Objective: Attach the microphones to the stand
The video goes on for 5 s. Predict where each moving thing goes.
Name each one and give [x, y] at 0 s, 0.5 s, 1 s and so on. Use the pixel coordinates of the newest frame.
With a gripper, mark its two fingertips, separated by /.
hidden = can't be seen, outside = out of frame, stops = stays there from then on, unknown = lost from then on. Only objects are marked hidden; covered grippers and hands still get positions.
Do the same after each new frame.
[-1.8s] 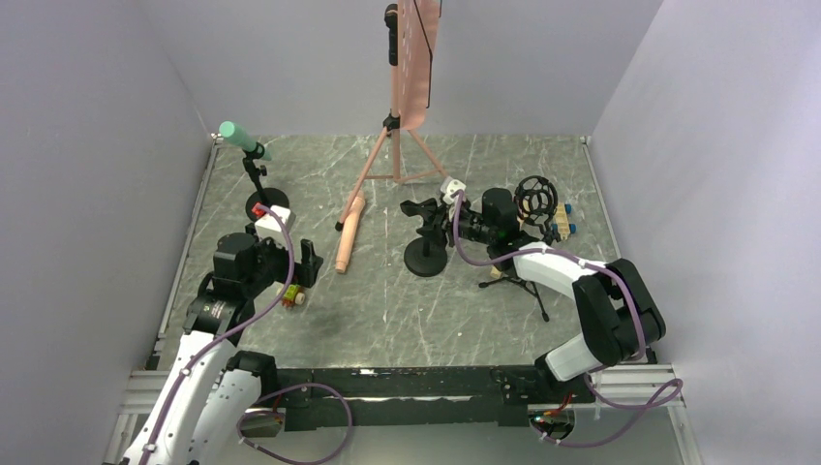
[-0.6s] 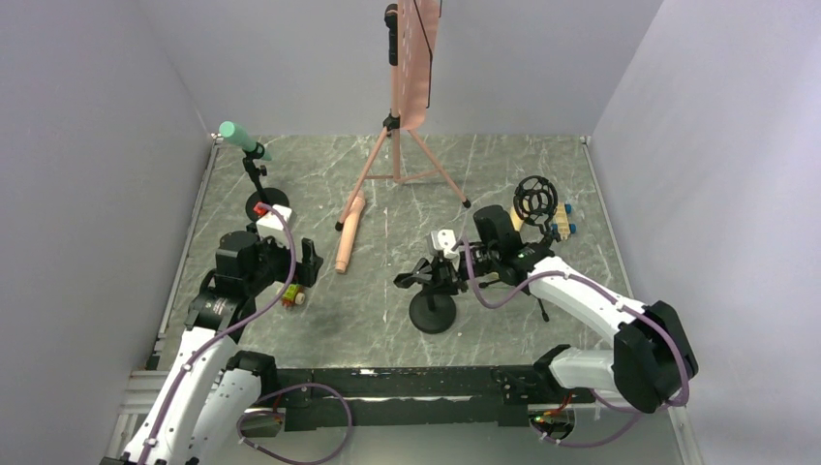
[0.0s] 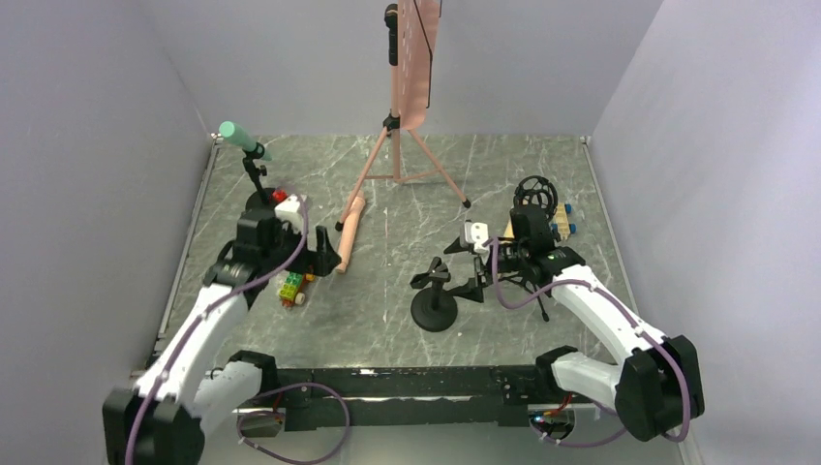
peach microphone: [350, 232] [350, 232] [350, 232] [349, 241] [360, 232] [417, 232] [447, 224] [452, 218] [451, 224] [451, 232] [452, 234]
robot's left gripper: [309, 252]/[339, 259] [336, 235]/[362, 240] [339, 250]/[356, 254] [339, 263]/[350, 266] [349, 265]/[358, 270] [410, 269]/[418, 279] [450, 245]/[460, 255] [456, 243]/[465, 252] [431, 245]/[455, 281] [396, 215]/[415, 251] [445, 208]/[459, 241]
robot's right gripper: [445, 292]/[444, 253] [455, 289]/[455, 248] [458, 288]/[458, 248] [464, 289]/[460, 245] [476, 283]/[472, 235] [451, 263]/[448, 223] [443, 251]/[437, 227] [441, 237]/[437, 226] [440, 241]/[438, 230] [445, 253]/[443, 240] [445, 256]/[443, 242]

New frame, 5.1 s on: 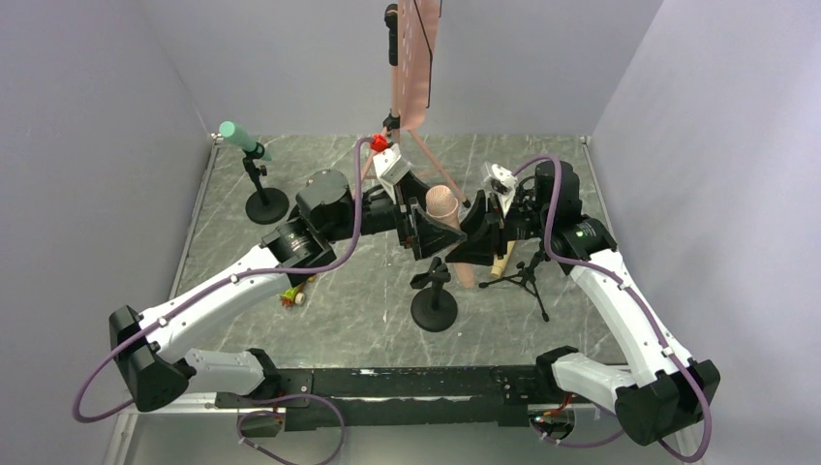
peach microphone: [452, 234] [453, 235] [453, 235] [395, 257] [355, 285] [348, 301] [351, 299] [364, 292] [383, 272] [397, 269] [397, 273]
robot's left gripper: [453, 204]/[466, 235] [455, 202]/[464, 224] [456, 204]/[463, 223] [408, 219]/[415, 242] [340, 260]/[349, 284] [347, 274]/[357, 294] [349, 271]/[359, 291] [361, 264]/[371, 283] [388, 240]/[398, 261] [403, 239]/[412, 260] [408, 245]/[416, 266]
robot's right gripper: [445, 256]/[443, 243] [445, 257]/[443, 244] [446, 258]/[443, 243] [449, 267]/[445, 227] [452, 284]/[441, 243] [444, 293]/[431, 257] [441, 287]/[432, 264] stops

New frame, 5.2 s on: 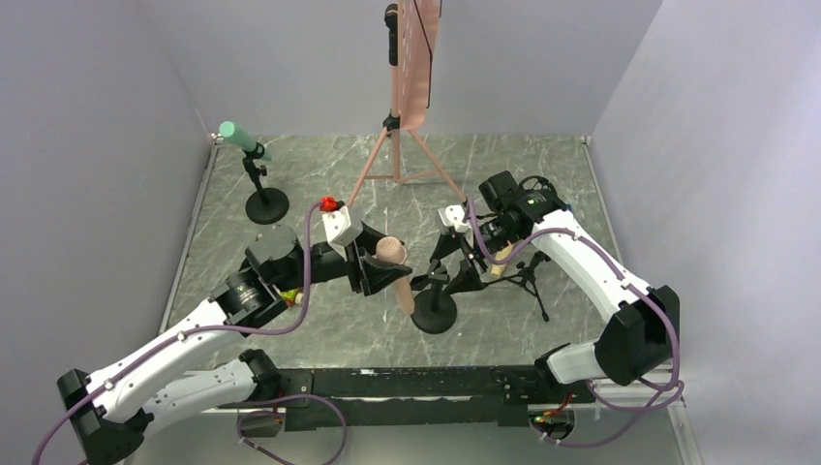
robot's left gripper: [404, 246]/[411, 268] [400, 250]/[408, 272] [401, 249]/[409, 271] [415, 245]/[422, 266] [422, 247]/[429, 268] [417, 255]/[424, 275] [415, 250]/[423, 270] [415, 249]/[423, 270] [414, 249]/[422, 270] [394, 243]/[411, 279] [359, 269]/[379, 300]

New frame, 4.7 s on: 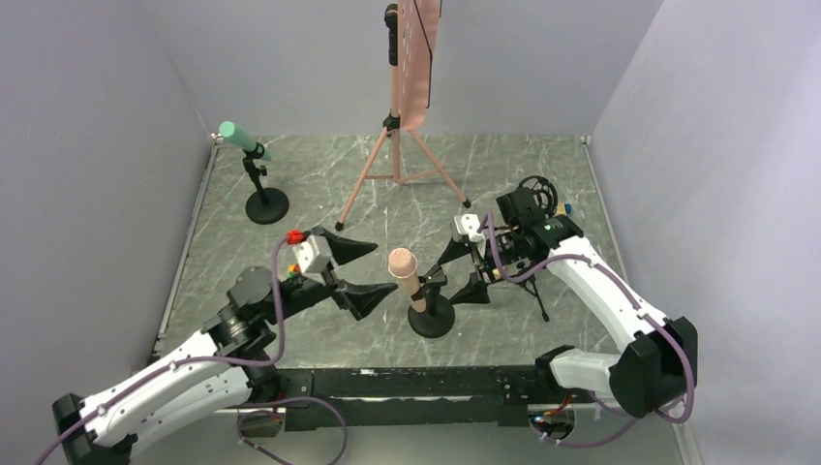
peach microphone: [408, 279] [408, 279] [395, 255] [382, 230] [372, 207] [372, 211] [372, 215] [372, 216] [372, 216] [378, 219] [379, 219]
black round-base microphone stand: [431, 302] [431, 302] [420, 286] [409, 269] [399, 254] [399, 256] [399, 258] [399, 258] [399, 258] [405, 255] [408, 251]
robot's left gripper: [377, 246]/[396, 283] [355, 276]/[375, 304] [353, 279]/[374, 305] [349, 279]/[371, 303] [351, 282]/[375, 302] [352, 280]/[375, 300] [360, 287]/[384, 305] [380, 285]/[412, 294] [383, 280]/[417, 283] [398, 266]/[419, 266] [403, 262]/[407, 262]
robot's right gripper: [447, 301]/[438, 264] [433, 294]/[429, 277] [426, 284]/[424, 277] [401, 240]/[403, 234] [394, 234]/[398, 229] [394, 250]/[405, 229] [414, 257]/[425, 224] [439, 265]/[446, 233] [443, 269]/[447, 237] [444, 277]/[445, 244] [444, 277]/[445, 245]

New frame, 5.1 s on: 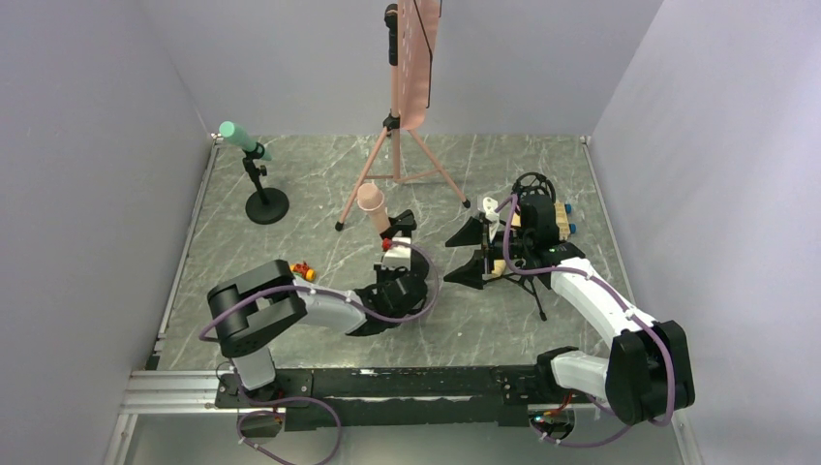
peach microphone: [378, 218] [378, 218] [378, 218] [378, 218] [378, 218] [378, 218] [379, 216] [381, 202] [383, 163] stops
black round-base microphone stand: [408, 250] [408, 250] [405, 252] [405, 252] [405, 252] [405, 252] [406, 250] [408, 239] [408, 207] stops
robot's left gripper: [396, 267]/[398, 267] [373, 273]/[393, 278] [341, 273]/[377, 285] [323, 279]/[359, 291] [318, 283]/[353, 295] stops
robot's right gripper: [444, 277]/[445, 245] [443, 282]/[443, 249] [432, 307]/[424, 270] [426, 275]/[421, 233] [412, 248]/[419, 210] [403, 245]/[410, 218] [399, 239]/[401, 227] [401, 227]/[404, 220] [402, 188]/[406, 182] [396, 192]/[411, 174] [400, 194]/[420, 166]

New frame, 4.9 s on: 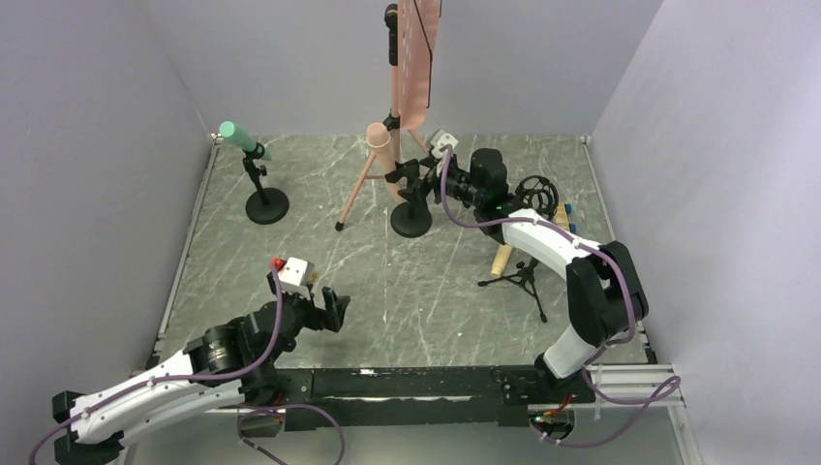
black tripod stand with ring shock mount: [529, 248] [529, 248] [529, 248] [529, 248] [529, 248] [527, 248] [524, 249] [522, 249] [485, 254] [436, 260] [399, 265]
robot's left gripper: [313, 285]/[348, 296] [315, 275]/[348, 292] [335, 254]/[367, 277] [338, 259]/[368, 283] [335, 269]/[364, 294] [333, 276]/[361, 300] [334, 277]/[362, 300] [335, 277]/[363, 301] [334, 279]/[362, 301] [328, 279]/[357, 297] [325, 279]/[354, 296]
robot's right gripper: [398, 191]/[419, 163] [419, 227]/[431, 190] [471, 254]/[474, 205] [538, 218]/[580, 190] [538, 248]/[578, 232] [530, 237]/[566, 222] [534, 228]/[552, 219] [533, 225]/[540, 221] [485, 244]/[489, 238] [407, 258]/[407, 250] [392, 249]/[393, 240]

